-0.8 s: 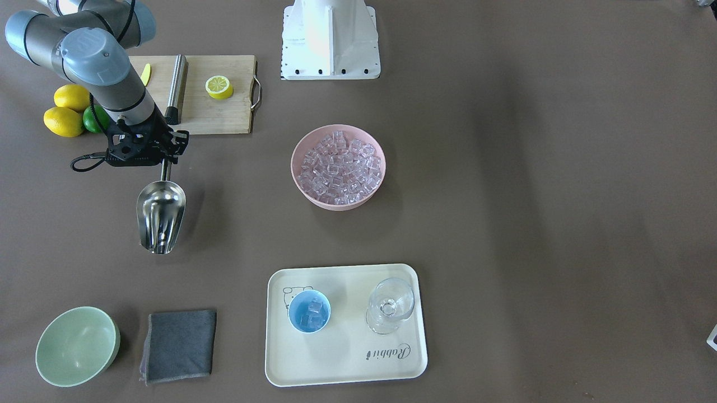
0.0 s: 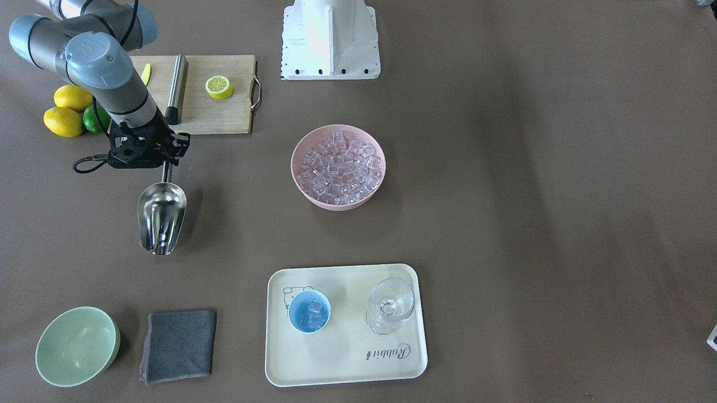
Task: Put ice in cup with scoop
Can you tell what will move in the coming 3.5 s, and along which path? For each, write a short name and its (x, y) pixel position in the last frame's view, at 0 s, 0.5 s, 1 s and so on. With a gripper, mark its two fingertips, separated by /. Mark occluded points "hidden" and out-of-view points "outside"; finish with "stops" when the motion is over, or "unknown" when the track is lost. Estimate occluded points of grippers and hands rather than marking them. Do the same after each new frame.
robot's right gripper: (176, 163)/(167, 163) (187, 159)/(160, 160) (182, 155)/(141, 157) (123, 152)/(76, 153) (3, 146)/outside outside outside outside

